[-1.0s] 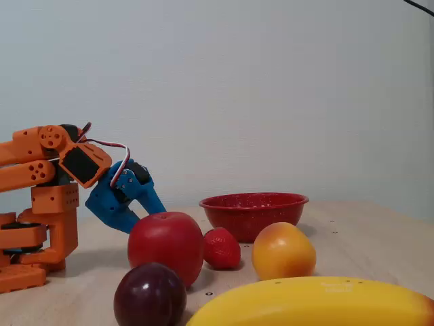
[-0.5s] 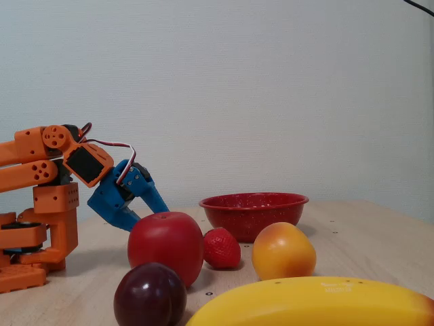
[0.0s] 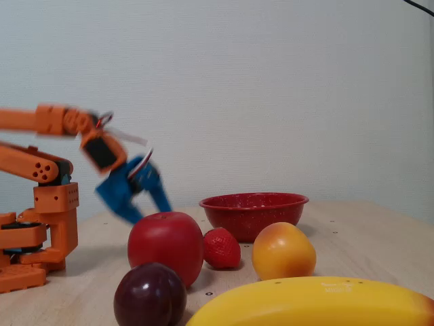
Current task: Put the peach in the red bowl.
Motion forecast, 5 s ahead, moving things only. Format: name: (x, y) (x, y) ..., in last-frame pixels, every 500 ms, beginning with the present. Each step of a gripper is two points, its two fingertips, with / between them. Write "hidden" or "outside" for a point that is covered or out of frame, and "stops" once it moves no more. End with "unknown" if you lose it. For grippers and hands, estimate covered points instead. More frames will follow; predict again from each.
yellow-orange peach: (284, 254) (284, 254) (284, 254) (284, 254) (284, 254) (284, 254) (284, 254) (284, 254) (274, 214) (261, 164) (256, 149)
blue gripper: (163, 240)/(174, 233) (211, 178)/(216, 173) (232, 197)/(272, 188) (239, 234)/(319, 212) (245, 267)/(338, 245) (247, 281)/(338, 262) (249, 279)/(331, 266) (251, 277)/(324, 267) (249, 237)/(306, 222) (246, 187)/(285, 166) (245, 164)/(275, 138)

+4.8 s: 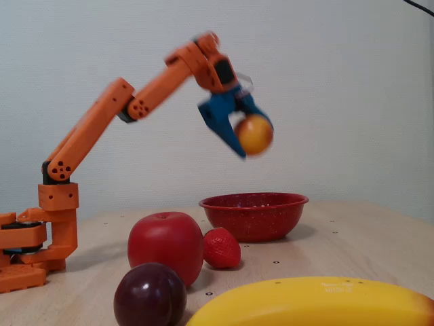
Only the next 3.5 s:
yellow-orange peach: (253, 134) (261, 171) (270, 208) (271, 215) stops
blue gripper: (244, 158)/(273, 132) (246, 174)/(279, 148) (247, 191)/(285, 163) (218, 180)/(244, 161) (182, 163)/(192, 155) (151, 218)/(159, 213) (155, 250)/(165, 243) (157, 254)/(167, 247)

